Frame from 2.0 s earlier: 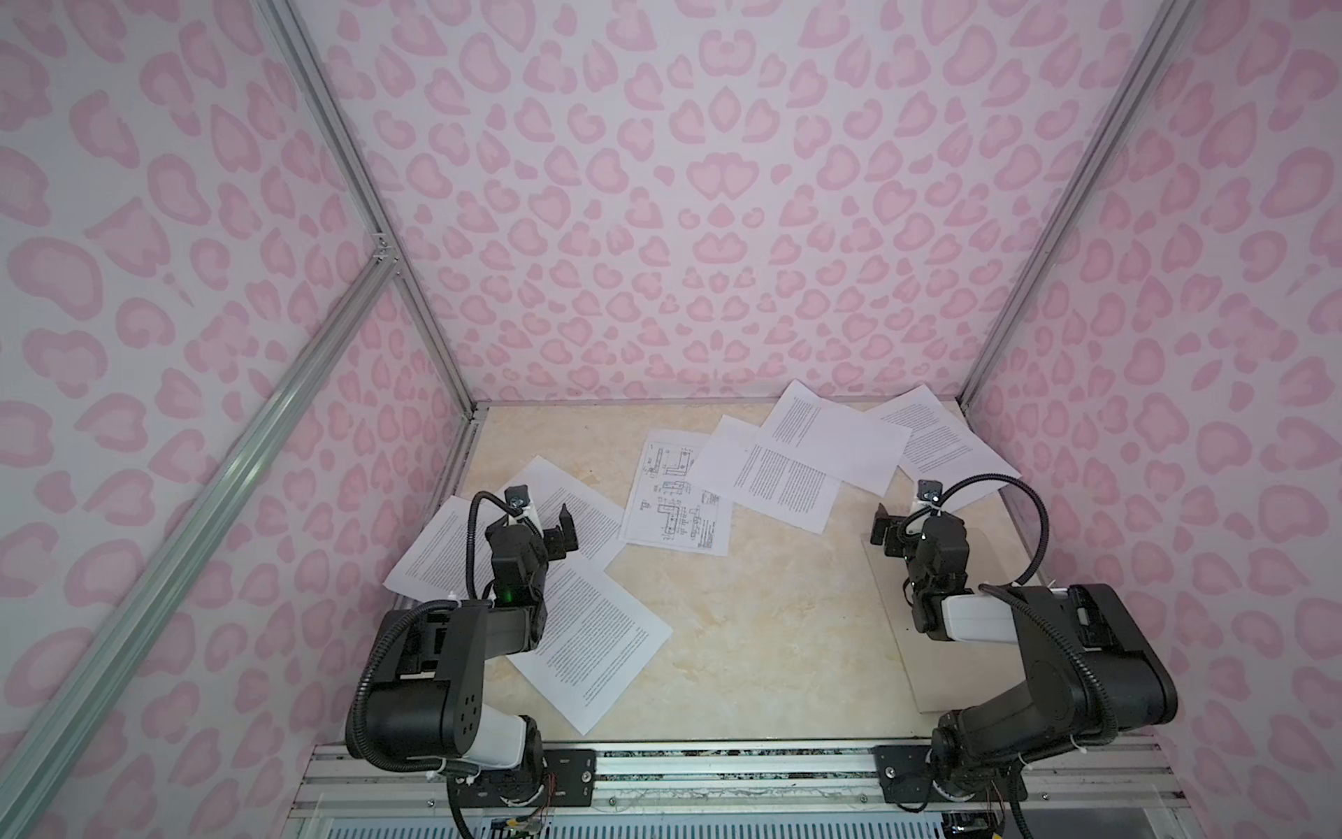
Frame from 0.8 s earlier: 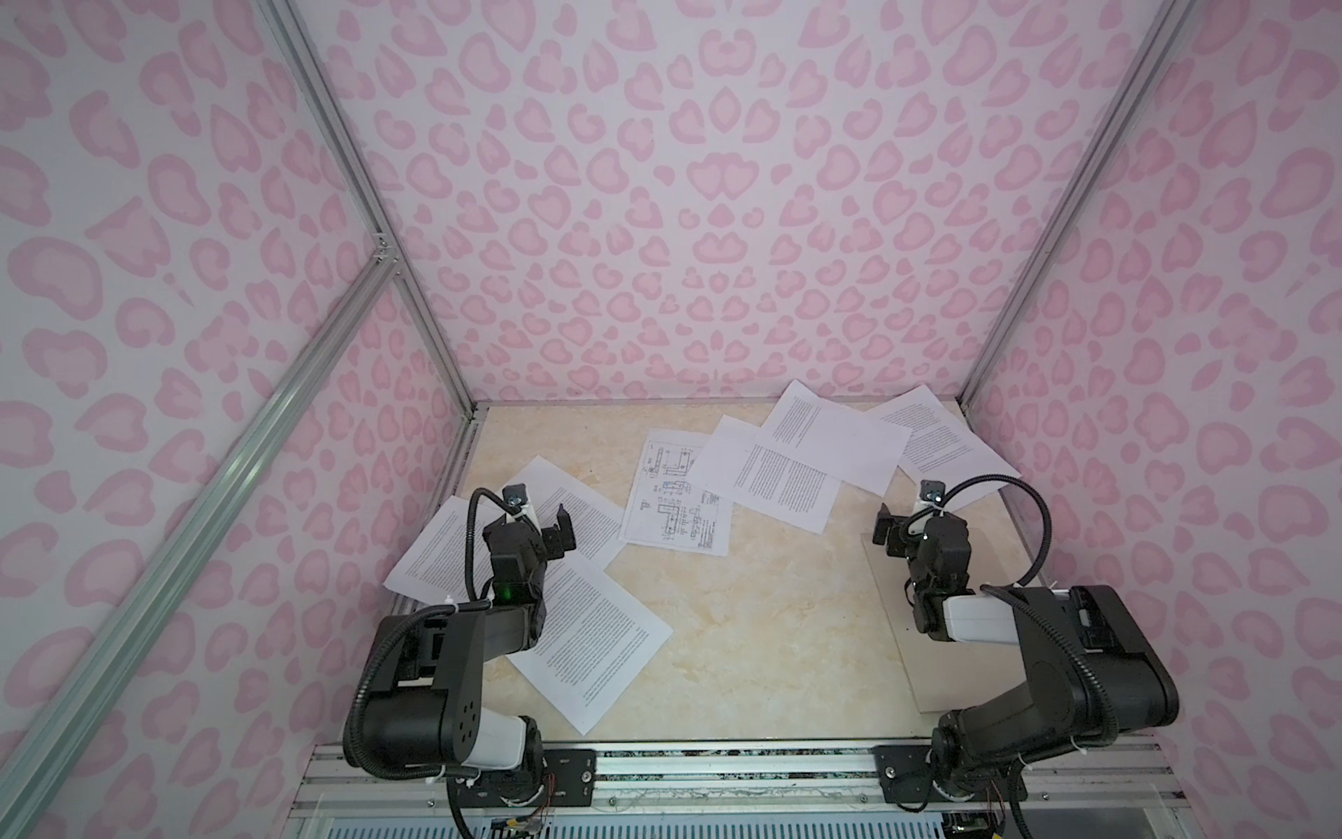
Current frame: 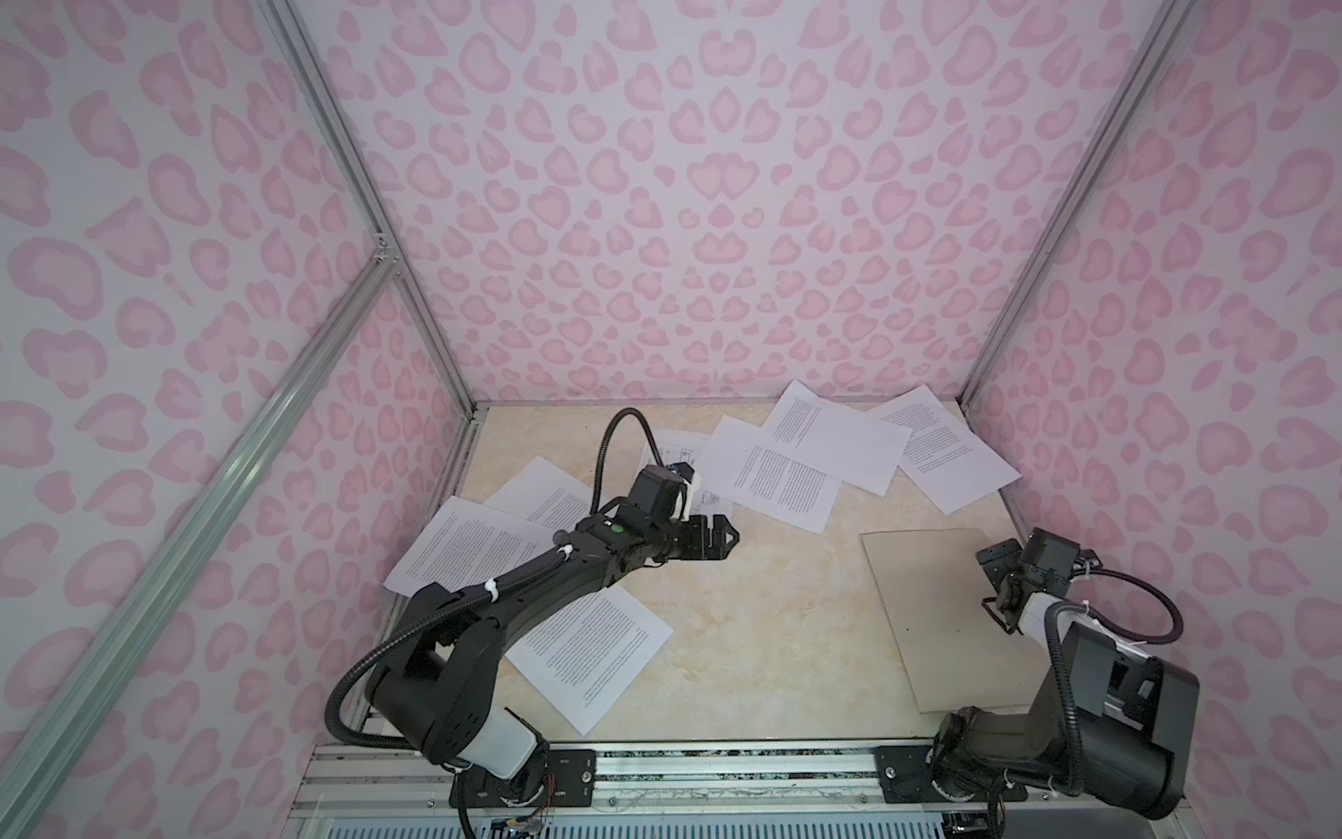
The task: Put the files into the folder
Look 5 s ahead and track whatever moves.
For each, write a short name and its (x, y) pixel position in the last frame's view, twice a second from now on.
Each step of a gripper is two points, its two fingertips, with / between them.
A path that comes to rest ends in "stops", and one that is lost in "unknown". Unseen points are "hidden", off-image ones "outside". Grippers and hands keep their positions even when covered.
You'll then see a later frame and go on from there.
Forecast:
beige folder with metal clip: (969, 615) (969, 615) (920, 617) (870, 610) (790, 577) stops
printed text sheet: (767, 474) (767, 474) (767, 474) (767, 474) (755, 440) stops
robot's left gripper: (689, 536)/(734, 534) (751, 555)/(793, 556) (787, 577)/(829, 572) (793, 579)/(819, 571) (731, 525)/(761, 514) (708, 552)/(734, 549) (714, 556)/(733, 553) (725, 555)/(741, 552) (733, 556)/(752, 550) stops
robot's right gripper: (997, 553)/(1027, 602) (1004, 559)/(1028, 607) (937, 554)/(962, 600) (898, 546)/(922, 588) (855, 536)/(884, 573) (832, 548)/(866, 569) (823, 554)/(857, 574) (820, 549)/(853, 572) (806, 540)/(831, 569) (823, 576)/(858, 603) (821, 590)/(856, 616)

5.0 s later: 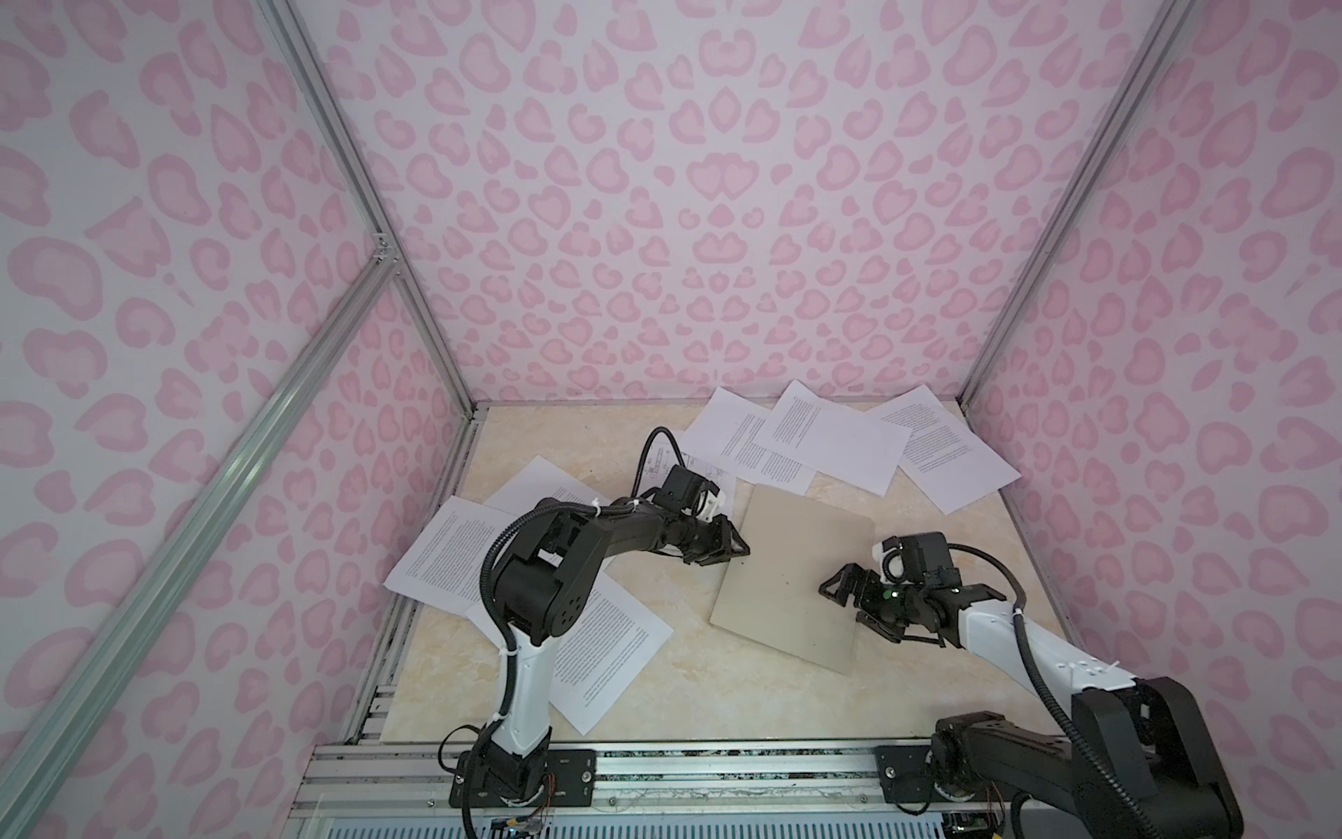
beige folder with metal clip: (795, 579) (790, 573) (800, 577) (808, 581) (812, 580) (819, 573) (823, 558) (827, 556) (812, 563) (772, 566) (772, 566)
robot's left gripper: (736, 558)/(749, 553) (739, 558)/(751, 553) (744, 557)/(764, 548) (743, 567)/(760, 560) (752, 570)/(763, 563) (766, 549)/(768, 548) (771, 529)/(773, 527) (761, 548)/(773, 533) (673, 514)/(715, 498) (602, 505)/(645, 485) (674, 577)/(718, 567)
robot's right gripper: (821, 590)/(856, 616) (813, 590)/(851, 616) (801, 561)/(828, 584) (831, 531)/(863, 550) (849, 560)/(884, 584) (850, 552)/(883, 577) (857, 549)/(884, 579) (864, 517)/(878, 540) (763, 485)/(787, 495) (701, 483)/(726, 488) (765, 566)/(782, 570)

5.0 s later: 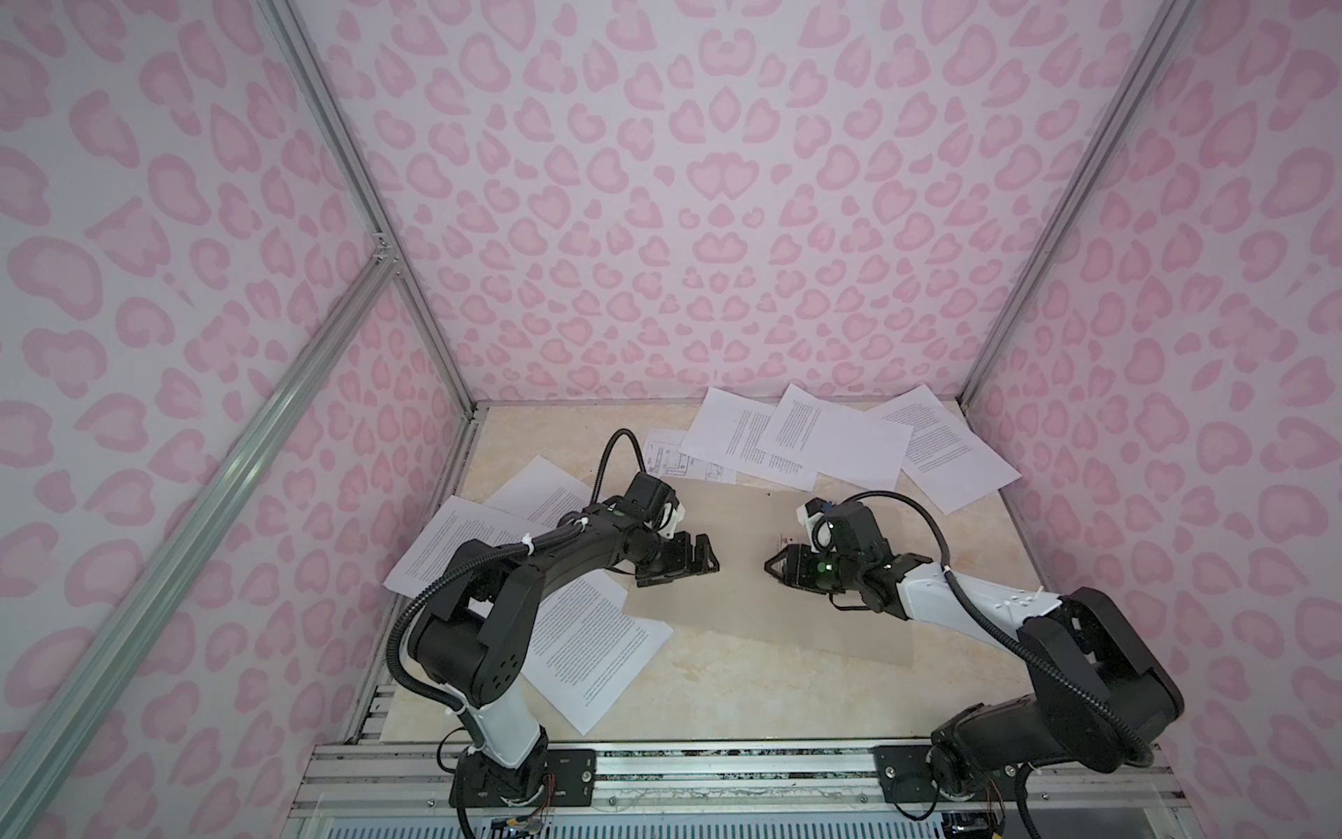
robot's left gripper: (674, 577)/(718, 567) (678, 580)/(720, 570) (680, 579)/(720, 569) (680, 581)/(720, 570) (680, 577)/(718, 564) (686, 576)/(722, 564) (687, 576)/(723, 564) (680, 558)/(721, 546) (547, 628)/(590, 589) (540, 689)/(575, 638) (535, 691)/(569, 639)
robot's right gripper: (765, 566)/(782, 570) (775, 572)/(791, 576) (780, 576)/(788, 578) (783, 576)/(784, 576) (796, 574)/(796, 575) (813, 554)/(815, 556) (795, 559)/(799, 562) (791, 485)/(802, 502) (784, 513)/(806, 529) (782, 521)/(806, 536) (781, 525)/(803, 540)

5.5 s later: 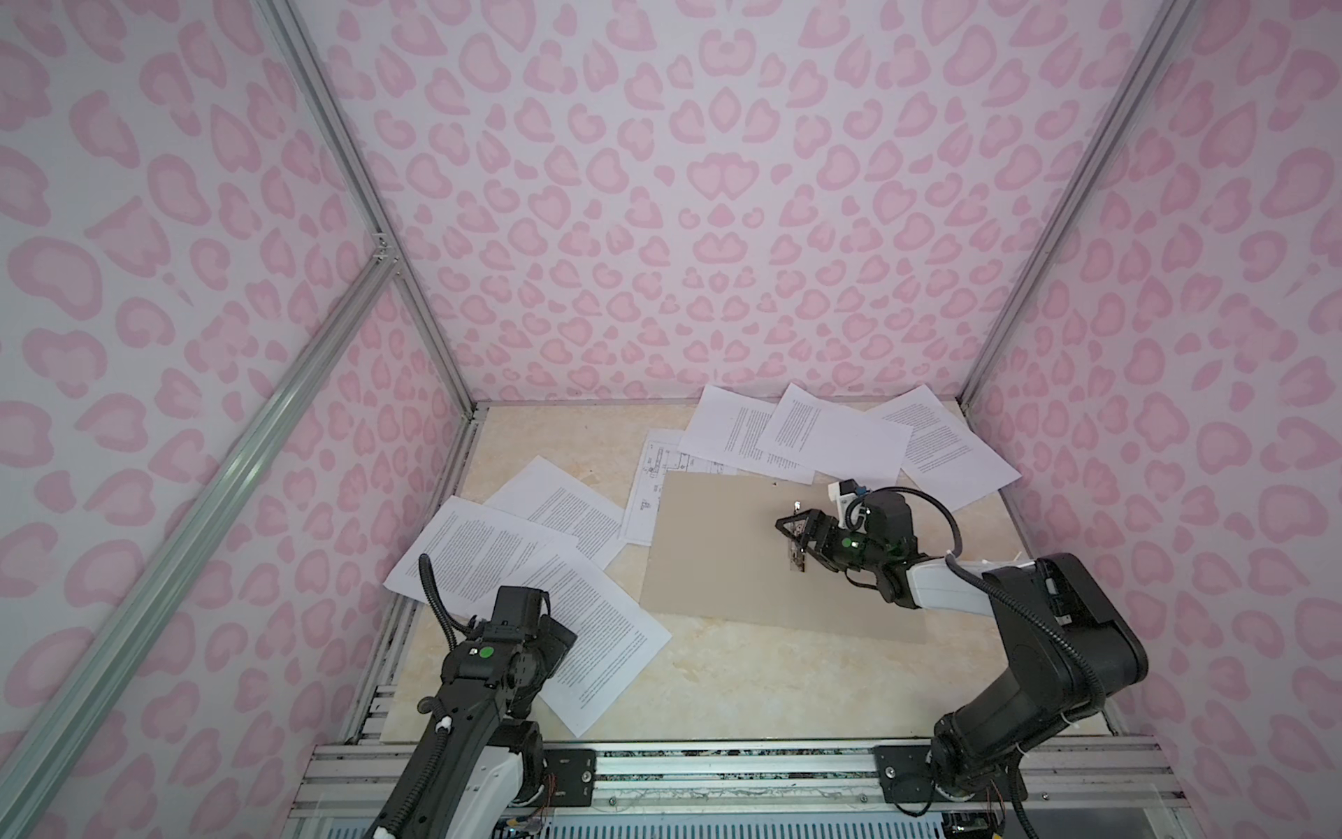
printed text sheet: (575, 636) (594, 590) (608, 572) (617, 562) (620, 558) (625, 547) (638, 536) (696, 489) (753, 443) (754, 455) (753, 466)
robot's left gripper: (529, 696)/(563, 644) (562, 637)/(581, 590) (576, 609)/(593, 566) (566, 592)/(593, 552) (574, 579)/(598, 544) (594, 553)/(608, 533) (598, 541)/(599, 540) (626, 465)/(627, 465) (755, 424)/(756, 424) (727, 430)/(728, 430) (711, 444)/(711, 443)
robot's right gripper: (777, 523)/(797, 540) (777, 520)/(796, 537) (776, 519)/(794, 537) (776, 517)/(793, 535) (746, 519)/(770, 527) (741, 528)/(764, 538) (742, 523)/(767, 533) (775, 480)/(800, 493) (811, 448)/(819, 469) (814, 418)/(806, 431) (800, 430)/(799, 435)

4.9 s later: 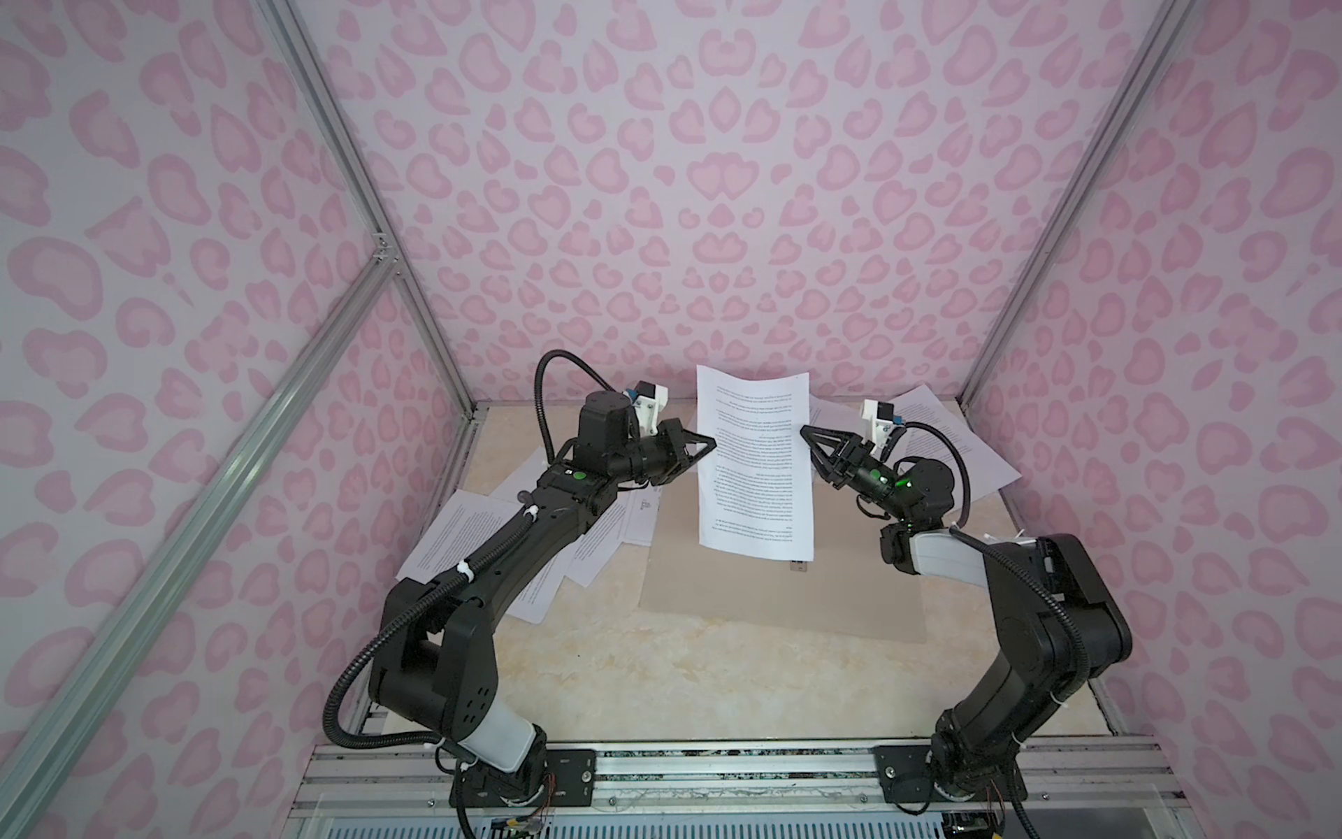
printed text sheet: (755, 466) (744, 469) (738, 474) (738, 472) (719, 470) (719, 456) (715, 458) (709, 463) (713, 500) (718, 534) (723, 540)
robot's left gripper: (713, 442)/(714, 441) (691, 443)/(698, 436) (627, 558)/(667, 536) (635, 573)/(674, 552) (635, 573)/(674, 551) (637, 573)/(675, 551) (638, 573)/(676, 551) (639, 572)/(676, 549) (651, 541)/(688, 523) (682, 555)/(715, 538) (686, 557)/(717, 538)
robot's right gripper: (804, 427)/(801, 433) (785, 445)/(785, 446) (771, 440)/(772, 440) (758, 438)/(759, 438) (741, 436)/(742, 436) (739, 419)/(740, 419) (727, 428)/(728, 428) (726, 428)/(727, 429) (734, 452)/(735, 452) (744, 492)/(745, 492) (743, 507)/(750, 513)

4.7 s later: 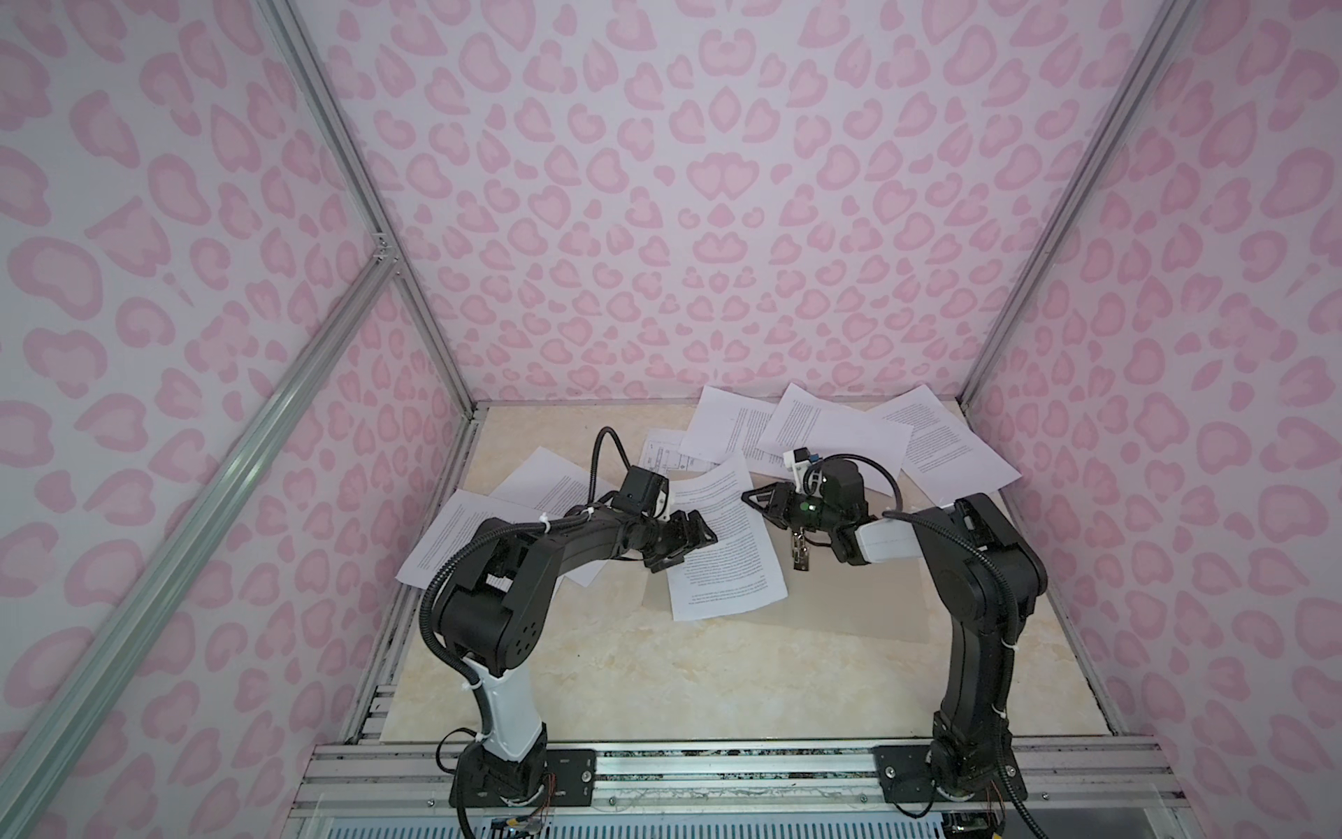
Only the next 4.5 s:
beige folder with metal clip: (784, 554) (786, 554) (786, 554) (798, 554) (816, 553) stops
printed text sheet: (719, 541) (723, 544) (722, 552) (753, 583) (770, 542) (751, 473) (735, 480) (727, 479) (729, 466) (730, 467)
robot's left gripper: (684, 559)/(716, 541) (686, 557)/(716, 538) (681, 549)/(717, 529) (651, 556)/(693, 539) (657, 569)/(697, 549) (654, 557)/(688, 531) stops
robot's right gripper: (743, 495)/(748, 500) (742, 517)/(749, 522) (750, 536)/(751, 536) (787, 582)/(788, 582) (786, 513)/(787, 513) (750, 459)/(751, 459) (733, 451)/(733, 451) (739, 473)/(739, 473) (743, 464)/(744, 464) (742, 461)/(742, 461)

